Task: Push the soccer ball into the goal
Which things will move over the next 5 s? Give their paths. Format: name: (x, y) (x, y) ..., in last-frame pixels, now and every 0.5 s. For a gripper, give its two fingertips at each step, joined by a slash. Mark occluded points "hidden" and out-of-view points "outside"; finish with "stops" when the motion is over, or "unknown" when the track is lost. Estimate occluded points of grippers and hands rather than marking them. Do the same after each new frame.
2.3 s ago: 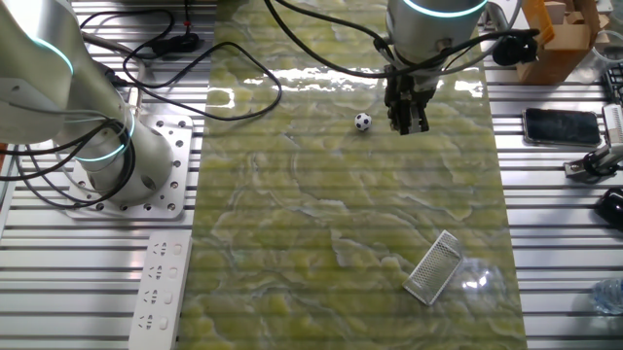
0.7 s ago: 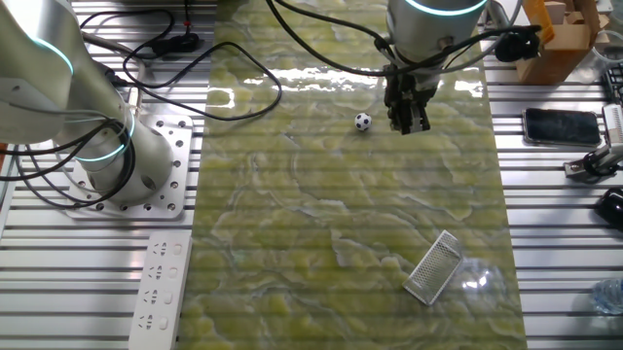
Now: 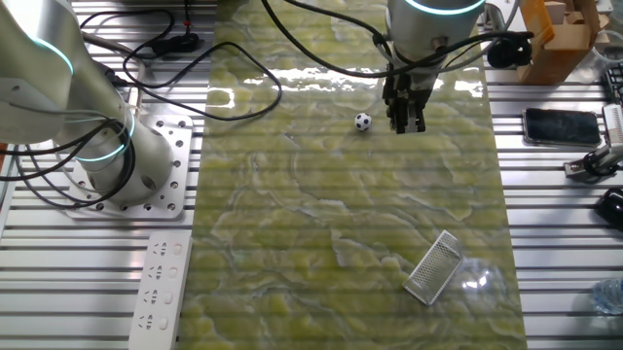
gripper: (397, 124)/(397, 124) (397, 125)/(397, 125) (397, 124)/(397, 124) (397, 123)/(397, 123) (401, 120)/(401, 120) (399, 120)/(399, 120) (404, 116)/(404, 116) (424, 100)/(424, 100) stops

